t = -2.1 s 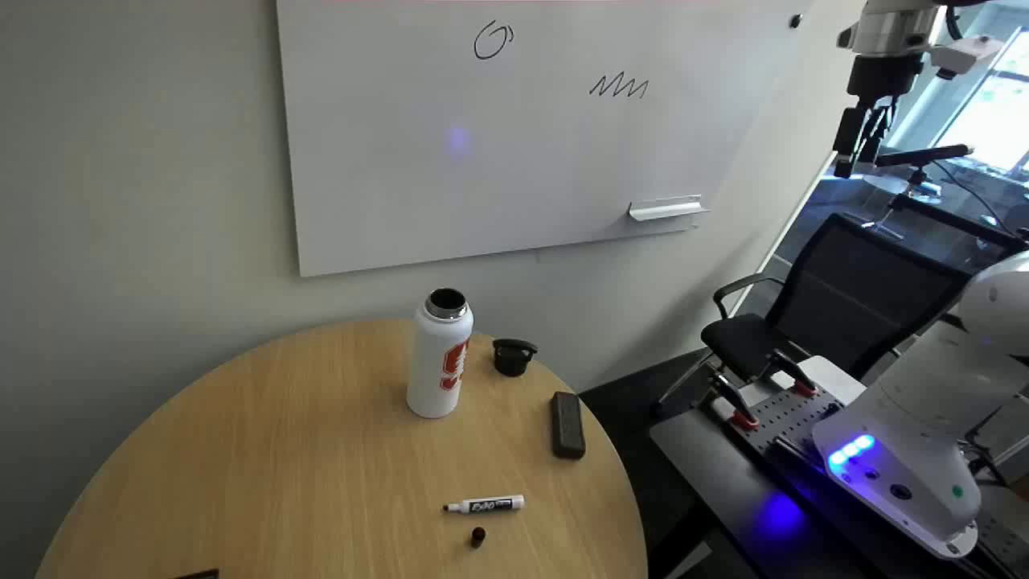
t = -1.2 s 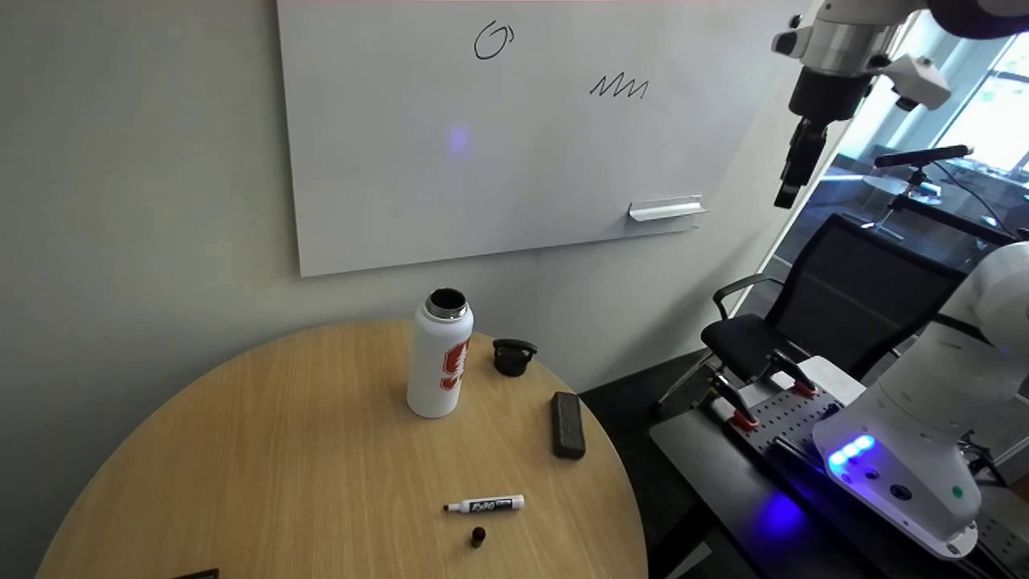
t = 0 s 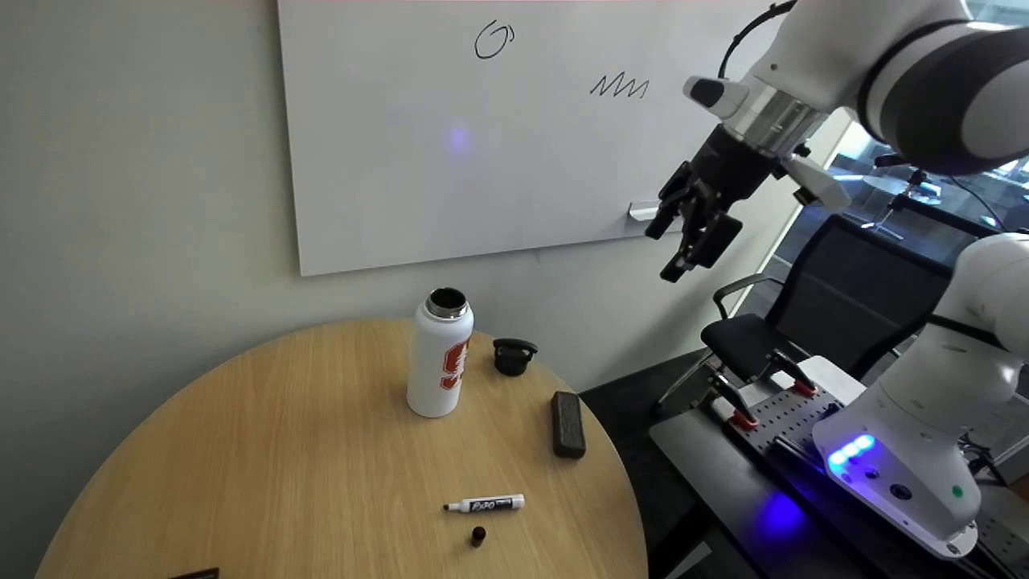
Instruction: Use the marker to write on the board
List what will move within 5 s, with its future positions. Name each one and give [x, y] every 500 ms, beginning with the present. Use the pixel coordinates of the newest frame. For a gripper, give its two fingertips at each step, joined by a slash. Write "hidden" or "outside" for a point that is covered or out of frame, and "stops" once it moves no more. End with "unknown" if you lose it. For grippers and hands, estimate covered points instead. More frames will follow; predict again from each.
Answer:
gripper: [650, 236]/[666, 275] [570, 344]/[597, 394] [548, 375]/[578, 426] [550, 404]/[582, 454] [528, 443]/[557, 497] [514, 457]/[540, 509] [505, 460]/[528, 511] [505, 463]/[526, 515] [504, 470]/[525, 522] [501, 489]/[512, 517] [501, 487]/[505, 499]

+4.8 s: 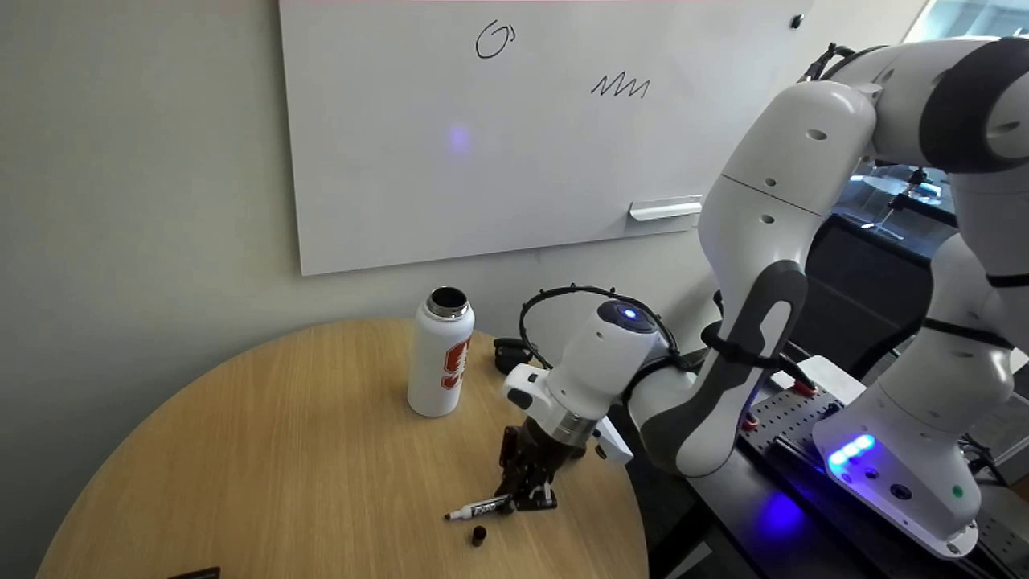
black and white Expo marker: [484, 508] [498, 454] [528, 376] [530, 345] [540, 259] [550, 209] [559, 188] [568, 170] [564, 168] [556, 169] [549, 164]
gripper: [501, 496]/[505, 507] [513, 439]/[515, 451] [545, 357]/[545, 367] [546, 353]/[546, 363] [551, 260]/[547, 267] [572, 210]/[567, 216] [578, 202]/[572, 208] [588, 177]/[581, 182] [581, 175]/[574, 179] [569, 177]/[562, 181] [559, 167]/[552, 171]

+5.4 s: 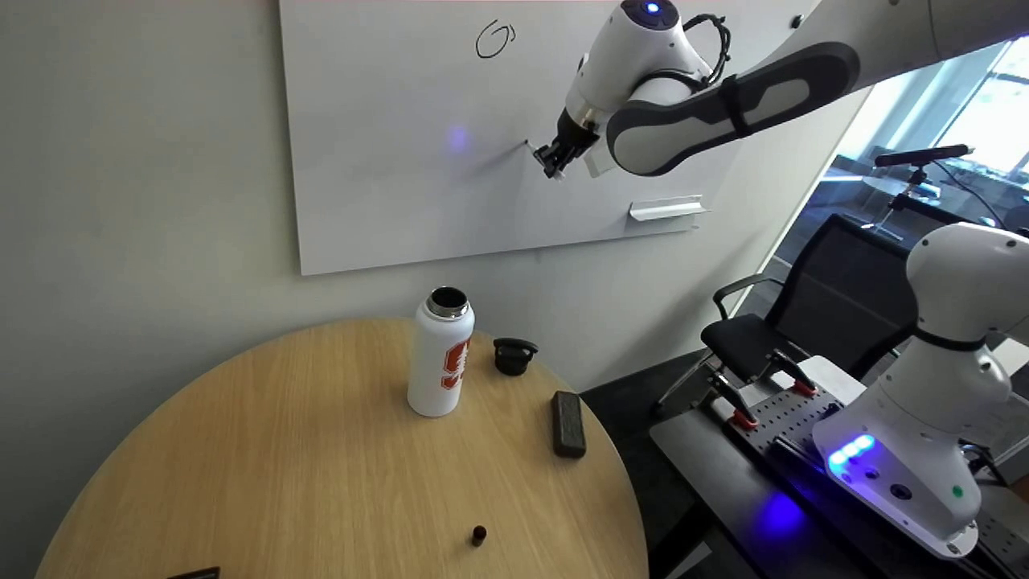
black and white Expo marker: [543, 159] [549, 154] [558, 145] [559, 158] [554, 160] [559, 150] [574, 149] [568, 154] [568, 147] [572, 148] [573, 158]
gripper: [556, 168]/[549, 172] [560, 163]/[553, 166] [568, 156]/[560, 159] [570, 170]/[562, 173] [564, 173]/[557, 176] [567, 160]/[561, 163] [586, 157]/[579, 160] [579, 168]/[572, 171] [573, 161]/[566, 164] [590, 147]/[583, 149] [599, 154]/[591, 156]

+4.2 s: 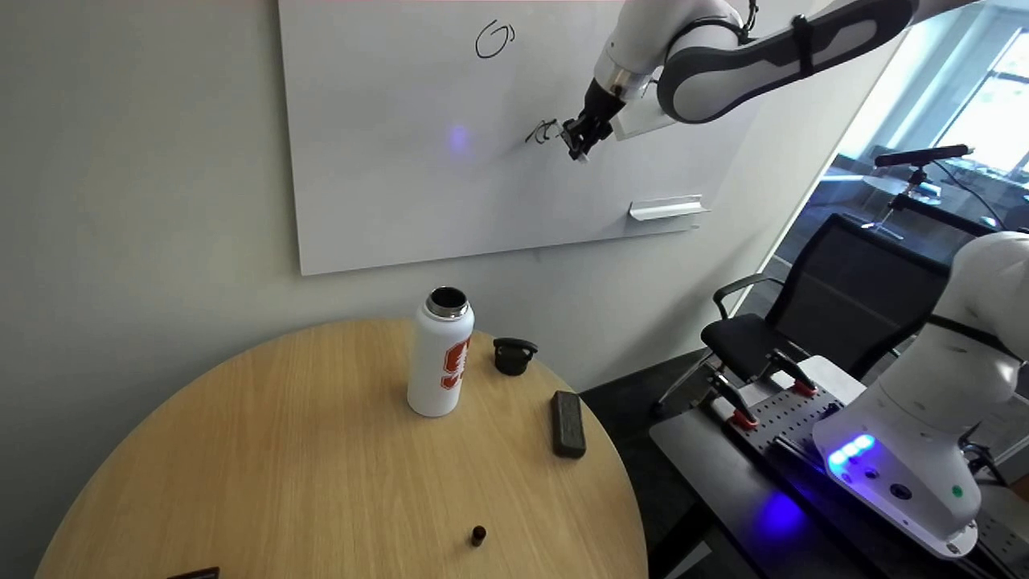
black and white Expo marker: [571, 142] [572, 152] [574, 162] [576, 174] [580, 208] [583, 242] [578, 316] [571, 394] [530, 426] [497, 466] [486, 486]
gripper: [580, 153]/[573, 155] [595, 148]/[588, 151] [596, 161]/[589, 164] [587, 186]/[580, 189] [593, 242]/[589, 248] [597, 255]/[595, 262] [595, 326]/[595, 335] [587, 396]/[589, 407] [537, 421]/[539, 432] [513, 463]/[514, 474] [502, 469]/[506, 497]

